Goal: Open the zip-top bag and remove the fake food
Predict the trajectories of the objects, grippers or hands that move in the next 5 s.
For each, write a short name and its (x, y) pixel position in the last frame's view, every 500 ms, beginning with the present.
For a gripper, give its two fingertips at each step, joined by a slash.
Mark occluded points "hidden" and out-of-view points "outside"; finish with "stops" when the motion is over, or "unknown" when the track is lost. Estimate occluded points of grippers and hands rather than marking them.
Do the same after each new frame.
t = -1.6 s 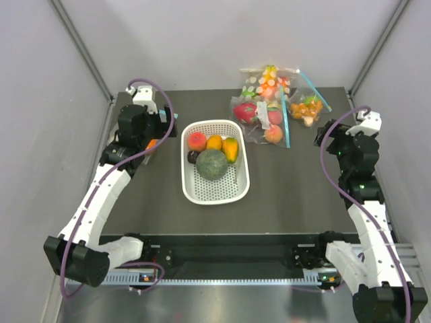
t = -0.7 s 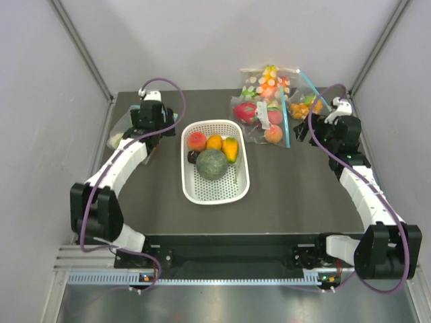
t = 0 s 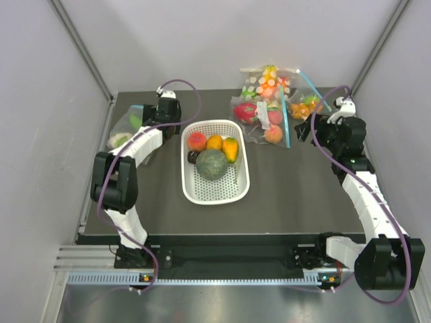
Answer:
clear zip-top bag with blue seal: (138, 135) (141, 125) (165, 104) (232, 96) (281, 130) (273, 147) (265, 164) (264, 167) (267, 166) (272, 163) (273, 162)
green toy cucumber: (139, 126) (136, 118) (135, 113) hidden (296, 124) (288, 142) (280, 160) (280, 161) (284, 163) (290, 165) (292, 165)
white toy cauliflower: (121, 141) hidden hidden hidden (287, 145) (278, 158) (270, 171) stops
bright toy orange: hidden hidden (171, 120) (226, 111) (264, 143) (255, 154) (246, 166) (245, 166) (247, 164) (250, 160) (251, 157)
robot's left gripper: (147, 126)/(169, 128) (155, 129)/(155, 129) (157, 84)/(157, 84) (244, 70)/(244, 70) (269, 140)/(269, 140) (269, 153)/(269, 153) (258, 154)/(258, 154) (259, 154)/(259, 154) (250, 148)/(254, 160) (246, 126)/(254, 143) (260, 138)/(262, 142)
robot's right gripper: (297, 126)/(318, 129) (297, 127)/(319, 129) (297, 128)/(319, 130) (301, 127)/(324, 130) (310, 124)/(335, 127) (277, 140)/(290, 127) (274, 151)/(278, 133) (269, 152)/(270, 139) (264, 149)/(264, 149) (267, 143)/(267, 143) (267, 143)/(267, 143)

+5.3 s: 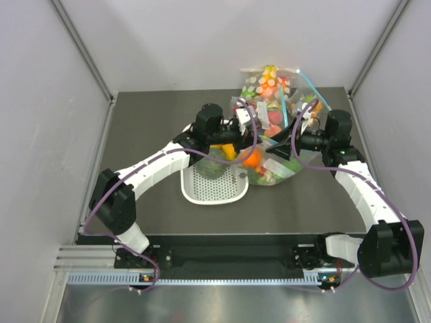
clear zip-top bag with blue seal: (273, 162) (273, 162) (273, 161) (273, 161) (271, 160) (263, 151) (254, 143) (254, 141) (268, 136) (276, 143) (278, 148)
green toy cucumber: (292, 165) (292, 165) (292, 165) (292, 165) (291, 163) (282, 157) (273, 148) (274, 144) (286, 140) (293, 139) (293, 140)
white toy cauliflower: (271, 174) (270, 174) (270, 174) (270, 174) (269, 173) (263, 166) (256, 160) (255, 158) (267, 151) (276, 153) (279, 156)
bright toy orange: (251, 157) (250, 159) (250, 159) (250, 159) (250, 157) (243, 151) (235, 146) (233, 145) (245, 141) (259, 156) (265, 168)
robot's left gripper: (262, 141)/(262, 141) (263, 144)/(263, 144) (263, 146)/(263, 146) (263, 146)/(263, 146) (260, 141)/(260, 141) (244, 128)/(244, 128) (227, 121)/(227, 121) (223, 122)/(223, 122) (237, 118)/(237, 118) (261, 138)/(261, 138) (273, 163)/(273, 163)
robot's right gripper: (265, 149)/(268, 140) (262, 144)/(265, 136) (261, 141)/(264, 134) (261, 139)/(261, 138) (262, 138)/(263, 138) (268, 135)/(268, 134) (278, 128)/(278, 127) (291, 123)/(292, 123) (308, 119)/(308, 118) (309, 112)/(309, 112) (293, 114)/(294, 114)

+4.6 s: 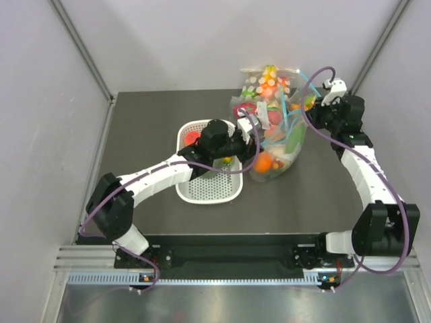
clear zip-top bag with blue seal: (277, 146) (279, 149) (280, 153) (280, 155) (280, 155) (280, 155) (280, 155) (277, 154) (273, 153) stops
green toy cucumber: (294, 139) (292, 141) (290, 143) (290, 147) (290, 148) (290, 148) (290, 148) (287, 146) (283, 143) (273, 146) (273, 144)
white toy cauliflower: (278, 155) (279, 156) (280, 158) (281, 159) (281, 159) (280, 159) (280, 159) (278, 159) (275, 159) (262, 156) (261, 158)
bright toy orange: (263, 162) (266, 170) (269, 177) (269, 178) (269, 178) (269, 176) (269, 176) (267, 175) (264, 173) (255, 174) (259, 177)
robot's left gripper: (264, 149)/(264, 149) (273, 164)/(273, 164) (271, 165)/(271, 165) (272, 166)/(272, 166) (261, 160)/(276, 175) (244, 134)/(262, 145) (260, 135)/(278, 142) (267, 142)/(267, 142) (246, 126)/(246, 126) (238, 125)/(245, 128) (264, 112)/(274, 118)
robot's right gripper: (306, 112)/(306, 112) (283, 116)/(290, 115) (290, 128)/(306, 127) (286, 146)/(291, 145) (290, 147)/(290, 147) (292, 147)/(292, 147) (293, 147)/(293, 147) (294, 147)/(294, 147) (298, 140)/(298, 140) (294, 139)/(294, 139) (291, 141)/(291, 141)

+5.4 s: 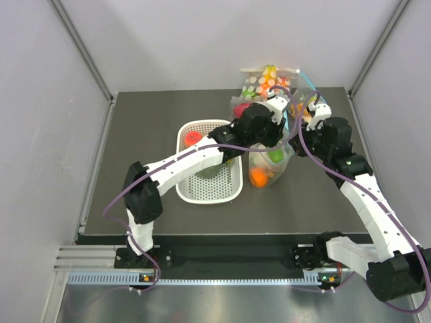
green toy cucumber: (274, 145) (275, 147) hidden hidden hidden (271, 148) (270, 149) (268, 131) (245, 109) (222, 125) (226, 153)
robot's left gripper: (276, 132)/(282, 136) (270, 143)/(281, 149) (265, 148)/(283, 155) (270, 153)/(281, 158) (264, 150)/(274, 155) (259, 157)/(269, 162) (258, 159)/(267, 166) (259, 140)/(268, 147) (250, 112)/(260, 117) (217, 143)/(227, 147) (218, 165)/(227, 171)

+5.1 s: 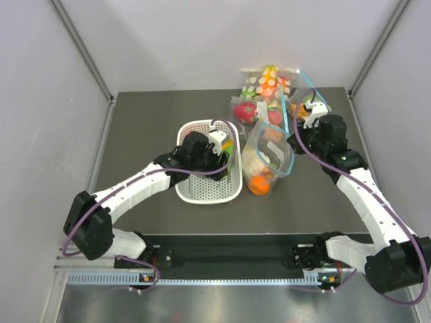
green toy cucumber: (228, 160) (225, 177) stops
robot's left gripper: (216, 165)/(228, 173) (217, 149)/(234, 161) (268, 122)/(281, 134) (267, 140)/(279, 148) (260, 166)/(271, 174) (259, 172)/(270, 179) (262, 171)/(273, 177) (265, 174)/(265, 174) (267, 161)/(267, 161) (263, 168)/(273, 175) (265, 167)/(277, 174)
robot's right gripper: (288, 139)/(288, 139) (287, 140)/(287, 140) (286, 140)/(286, 140) (287, 142)/(287, 142) (286, 145)/(286, 145) stops

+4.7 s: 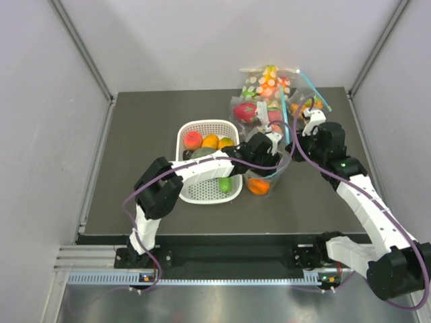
clear zip-top bag with blue seal: (265, 161) (267, 159) (268, 157) (266, 156) (262, 157) (260, 158) (260, 161) (261, 163) (259, 158) (257, 149) (255, 141)
white toy cauliflower: hidden hidden hidden hidden hidden hidden hidden (266, 160) (264, 155) (261, 149) (258, 143)
bright toy orange: (259, 184) (261, 182) (263, 179) (262, 178) (258, 178) (255, 179) (254, 181) (253, 183) (253, 178) (252, 171) (251, 164)
robot's left gripper: (263, 168)/(275, 175) (266, 165)/(279, 172) (268, 162)/(277, 167) (266, 164)/(268, 165) (259, 155)/(265, 158) (249, 151)/(265, 159) (259, 154)/(259, 154) (255, 159)/(255, 159) (257, 158)/(257, 158) (254, 147)/(255, 147) (250, 136)/(251, 136)
robot's right gripper: (286, 147)/(286, 147) (284, 148)/(284, 148) (281, 147)/(281, 147) (279, 150)/(279, 150) (278, 152)/(278, 152) (278, 152)/(278, 152) (278, 153)/(278, 153) (279, 153)/(279, 153) (283, 148)/(283, 148) (286, 140)/(286, 140) (275, 150)/(291, 146)

